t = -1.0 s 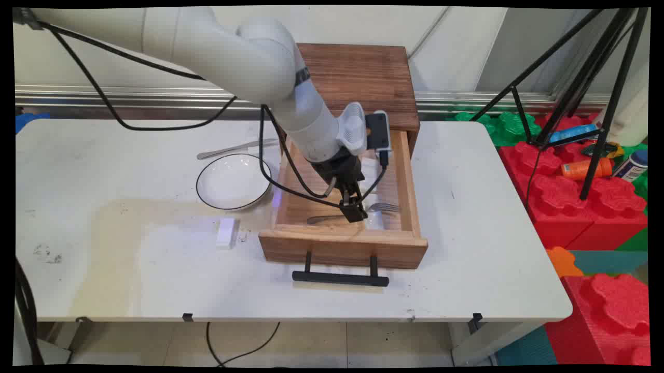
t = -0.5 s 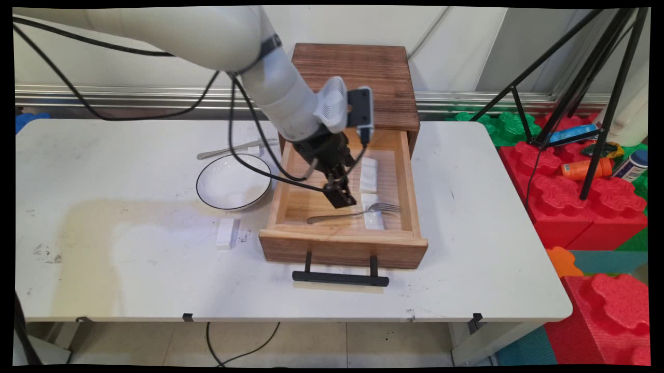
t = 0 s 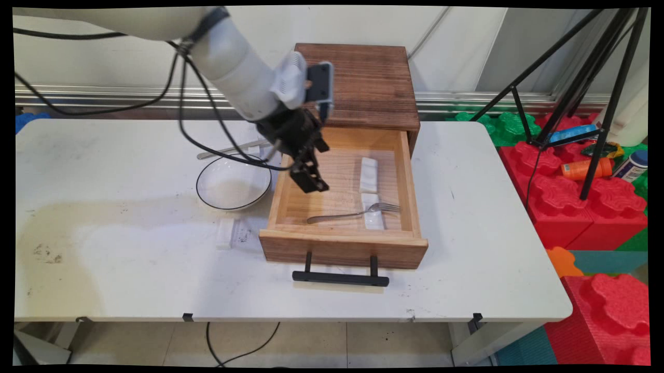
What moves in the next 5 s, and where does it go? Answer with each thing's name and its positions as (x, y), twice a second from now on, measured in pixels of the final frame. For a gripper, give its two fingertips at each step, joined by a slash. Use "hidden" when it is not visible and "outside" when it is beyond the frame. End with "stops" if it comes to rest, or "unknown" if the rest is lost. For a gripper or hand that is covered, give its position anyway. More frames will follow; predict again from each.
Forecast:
black robot gripper: (319, 190)/(316, 180) (277, 171)/(278, 163) (254, 156)/(256, 150) (244, 145)/(246, 140) (232, 137)/(235, 133) (227, 138)/(229, 133) (229, 142)/(230, 137) (235, 147)/(236, 141) (240, 152)/(241, 145) (242, 148)/(242, 144) (241, 144)/(241, 140)

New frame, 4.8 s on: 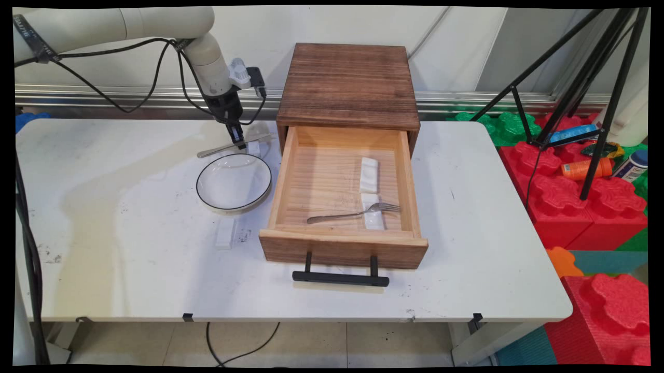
silver table knife: (238, 144) (236, 138) (232, 118) (236, 102) (242, 87) (258, 84) (284, 92) (312, 106) (341, 119) (344, 134) (347, 149)
black robot gripper: (242, 147)/(242, 143) (241, 140)/(241, 136) (237, 119)/(238, 115) (241, 104)/(242, 100) (246, 90)/(247, 86) (261, 88)/(262, 84) (284, 97)/(285, 92) (310, 113)/(311, 107) (338, 127)/(338, 121) (341, 142)/(341, 135) (345, 156)/(345, 149)

